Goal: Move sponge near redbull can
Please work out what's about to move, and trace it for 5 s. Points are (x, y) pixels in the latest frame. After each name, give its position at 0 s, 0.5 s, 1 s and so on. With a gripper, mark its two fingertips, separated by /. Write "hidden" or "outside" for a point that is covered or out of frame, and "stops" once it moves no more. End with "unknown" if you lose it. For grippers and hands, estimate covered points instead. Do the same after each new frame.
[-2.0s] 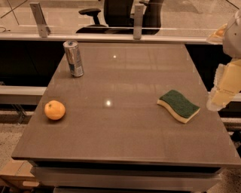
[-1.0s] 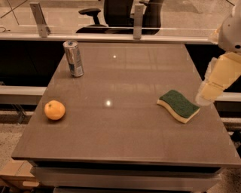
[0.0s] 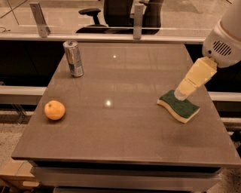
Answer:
green and yellow sponge: (178, 106) (178, 106) (178, 106) (178, 106) (178, 106) (178, 106) (178, 106) (180, 105) (181, 101) (181, 93) (174, 82)
robot gripper with yellow fingers: (179, 97)/(182, 85) (178, 101)/(184, 90) (180, 104)/(185, 93) (178, 106)/(185, 95) (170, 111)/(181, 98) (167, 115)/(179, 99) (168, 116)/(180, 101) (173, 113)/(181, 102) (175, 110)/(183, 100) (175, 102)/(182, 93) (170, 91)/(176, 81)

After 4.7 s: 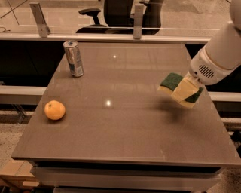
green and yellow sponge: (180, 90) (171, 78) (161, 67) (152, 61) (144, 60) (136, 61) (126, 66) (118, 70) (111, 71) (108, 71) (104, 71)
robot gripper with yellow fingers: (175, 99)/(182, 90) (167, 87)/(173, 77) (158, 77)/(163, 67) (149, 71)/(153, 61) (142, 69)/(146, 60) (134, 70)/(137, 61) (124, 74)/(128, 65) (116, 77)/(119, 69) (110, 78)/(113, 70) (106, 78)/(109, 70) (103, 78)/(105, 70)

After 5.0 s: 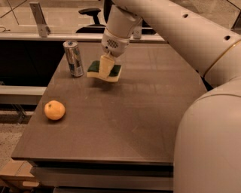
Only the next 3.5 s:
green and yellow sponge: (104, 71) (106, 73) (105, 74) (103, 75) (100, 76) stops
robot gripper with yellow fingers: (103, 78)/(105, 70) (105, 80)/(107, 71) (104, 80)/(106, 72) (101, 81)/(103, 73) (98, 82)/(100, 74) (97, 82)/(99, 74) (97, 84)/(99, 73) (96, 86)/(99, 72)

